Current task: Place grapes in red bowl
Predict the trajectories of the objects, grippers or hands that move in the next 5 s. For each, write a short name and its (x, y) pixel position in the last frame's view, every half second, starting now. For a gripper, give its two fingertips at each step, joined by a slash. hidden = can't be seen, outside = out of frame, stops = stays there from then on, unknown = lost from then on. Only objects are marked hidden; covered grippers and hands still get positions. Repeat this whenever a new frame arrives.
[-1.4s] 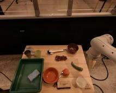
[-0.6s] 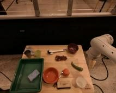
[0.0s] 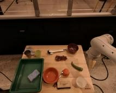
robot's right gripper: (90, 68)/(87, 54) (83, 65)/(80, 53) (80, 64)/(76, 51) (75, 61)/(72, 50) (73, 61)/(69, 49) (69, 60)/(65, 49) (67, 60)/(64, 50) (66, 61)/(63, 51) (65, 62)/(63, 52) (64, 63)/(63, 54) (64, 64)/(63, 55)

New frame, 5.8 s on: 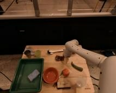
bunch of dark grapes: (61, 58) (61, 58) (61, 59) (62, 58) (62, 58) (62, 60) (61, 62) (59, 64) (58, 65) (57, 66) (56, 68)
robot's right gripper: (64, 64)/(63, 56) (64, 63)/(63, 57) (64, 60)/(64, 58) (65, 58)/(65, 57) (65, 58)/(65, 57) (64, 59)/(64, 58) (63, 60)/(63, 59) (62, 63)/(62, 62) (60, 65)/(60, 64) (59, 67)/(58, 66) (58, 68)/(57, 67)

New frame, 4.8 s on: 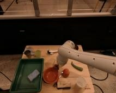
bunch of dark grapes: (56, 67) (55, 69) (53, 71) (52, 73) (51, 75) (51, 75) (51, 76) (51, 76) stops
robot's right gripper: (58, 67)/(58, 66) (57, 69)/(56, 68) (56, 71)/(55, 69) (54, 72)/(53, 71) (53, 74)/(52, 72) (53, 74)/(52, 73) (54, 75)/(51, 73) (54, 76)/(51, 73) (54, 76)/(51, 73) (55, 76)/(52, 73) (55, 76)/(52, 72)

